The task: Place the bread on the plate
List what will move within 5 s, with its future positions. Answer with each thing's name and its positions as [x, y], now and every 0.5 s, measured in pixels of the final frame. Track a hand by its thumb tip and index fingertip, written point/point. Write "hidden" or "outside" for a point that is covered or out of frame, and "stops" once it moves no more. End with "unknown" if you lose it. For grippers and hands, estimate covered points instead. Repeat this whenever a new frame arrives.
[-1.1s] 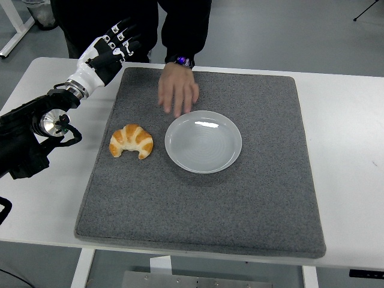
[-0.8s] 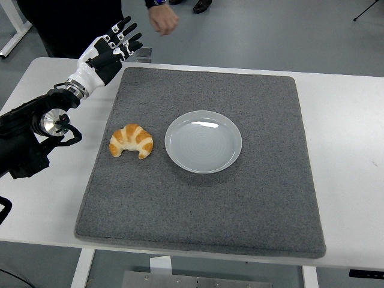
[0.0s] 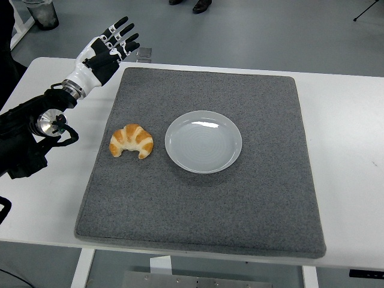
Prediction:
croissant: [131, 140] [131, 140] [131, 140] [131, 140] [131, 140] [131, 140] [131, 139] [131, 131] [125, 119] [105, 83] [125, 29]
black and white robot hand: [140, 44]/[128, 17] [135, 34]/[123, 7] [137, 9]/[127, 0] [157, 87]/[173, 28] [139, 145]/[165, 100] [140, 155]/[160, 116] [140, 152]/[158, 116] [140, 142]/[153, 126] [134, 130]/[146, 114] [115, 93]/[127, 76] [136, 42]/[149, 23]

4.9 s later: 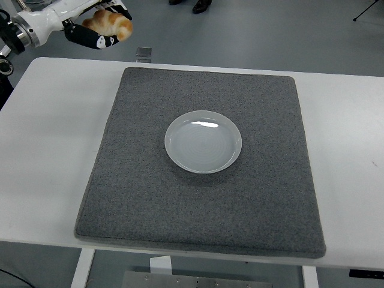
croissant: [107, 26] [206, 43] [212, 97] [207, 125] [204, 137] [200, 134] [201, 136] [205, 133] stops
black and white robot hand: [119, 38]/[132, 19] [215, 58]/[231, 39] [220, 109]/[237, 94] [215, 136]/[230, 122] [212, 147]/[226, 133] [208, 145]/[224, 127] [207, 150]/[225, 118] [207, 126]/[219, 79] [189, 66]/[188, 21] [151, 19]/[140, 0] [137, 23]/[127, 1]

